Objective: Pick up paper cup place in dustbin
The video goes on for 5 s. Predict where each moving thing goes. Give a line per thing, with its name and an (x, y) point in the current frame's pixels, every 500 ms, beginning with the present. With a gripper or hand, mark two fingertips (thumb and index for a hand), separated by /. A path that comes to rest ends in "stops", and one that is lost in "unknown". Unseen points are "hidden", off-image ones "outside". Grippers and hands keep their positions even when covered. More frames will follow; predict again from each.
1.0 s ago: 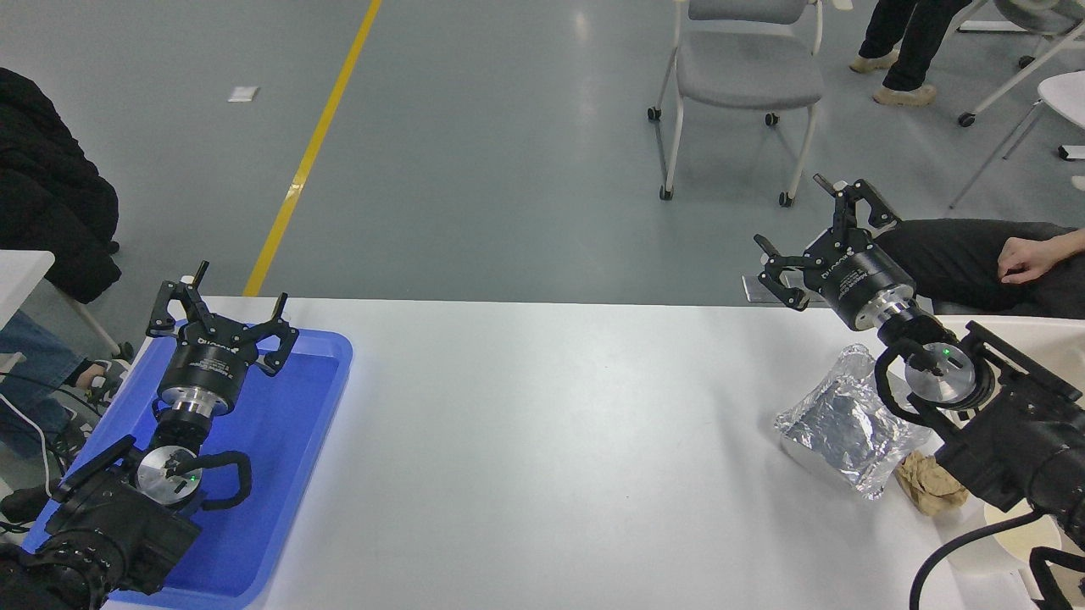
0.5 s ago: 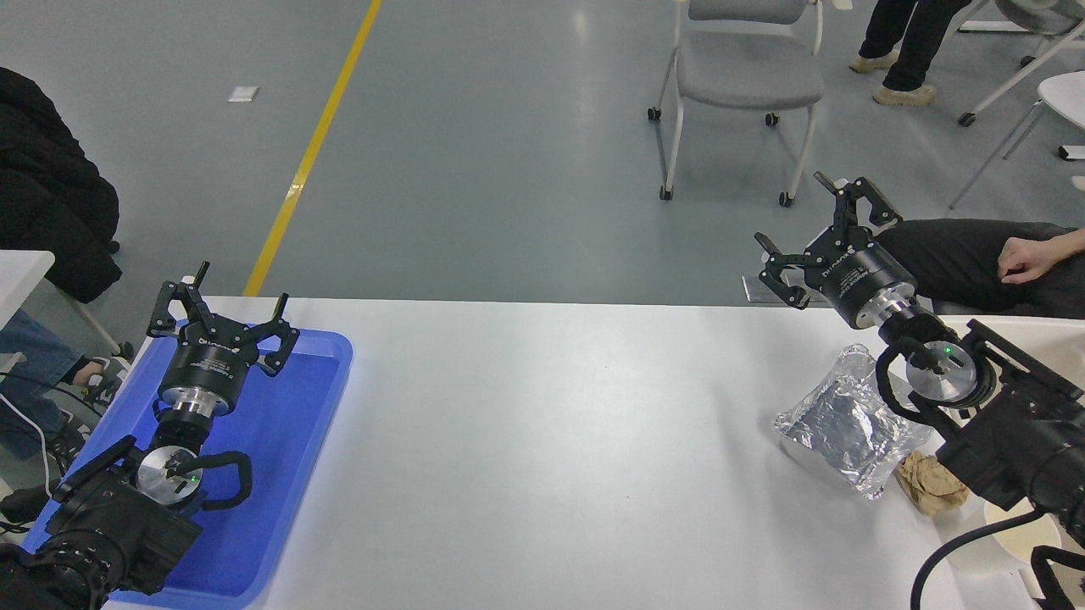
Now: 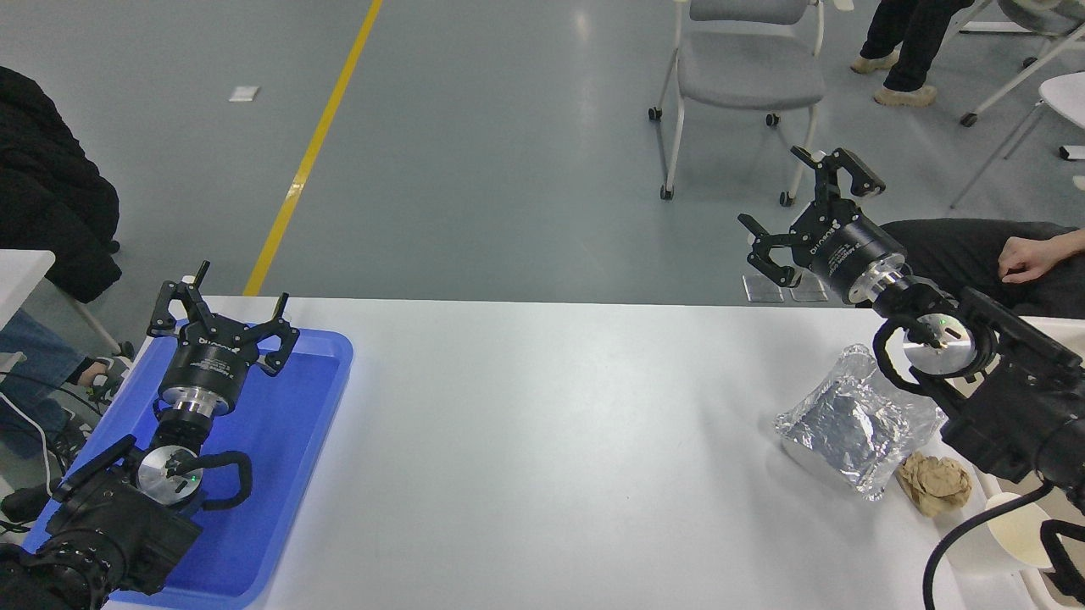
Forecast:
robot's right gripper: (790, 152)/(741, 214) (749, 186)/(744, 254) (735, 281)/(790, 310) (791, 383)/(869, 378) (862, 403)/(955, 392) (919, 388)/(1015, 379) (1067, 463)/outside (1051, 501)/outside (1021, 524)/outside (1054, 533)/(1054, 533) (1049, 538)/(1049, 538)

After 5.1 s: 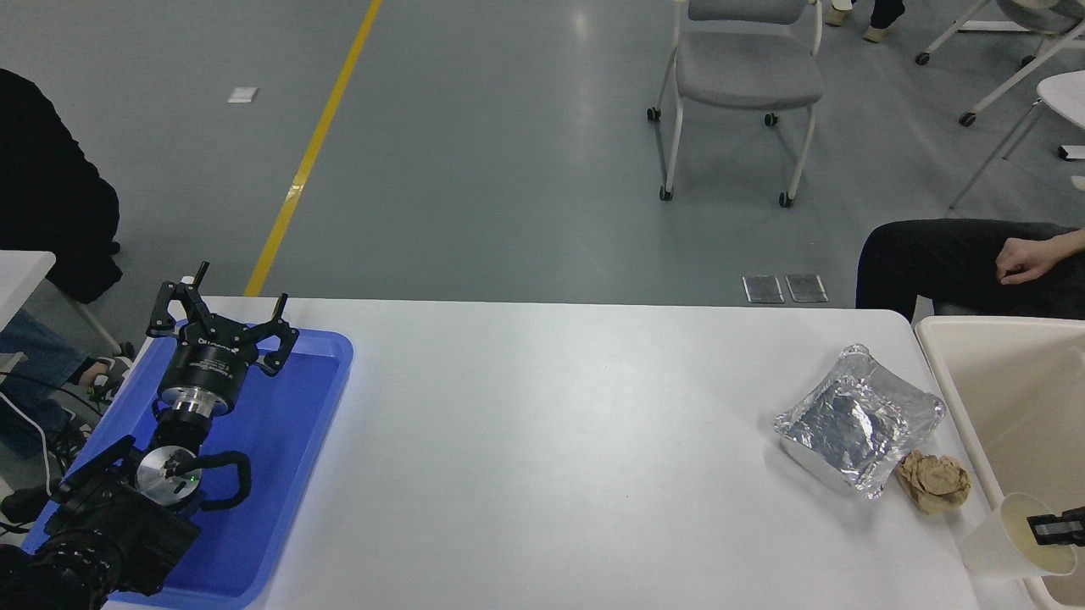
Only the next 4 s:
white paper cup: (1017, 539) (1061, 470) (1080, 383) hidden hidden hidden (1058, 432) hidden hidden
human hand: (1000, 281)/(999, 269) (993, 293)/(988, 281) (991, 310)/(982, 303) stops
robot's right gripper: (1060, 534)/(1060, 534) outside outside outside outside outside (1063, 431)/outside (1051, 424)/outside (985, 346)/(1065, 362)

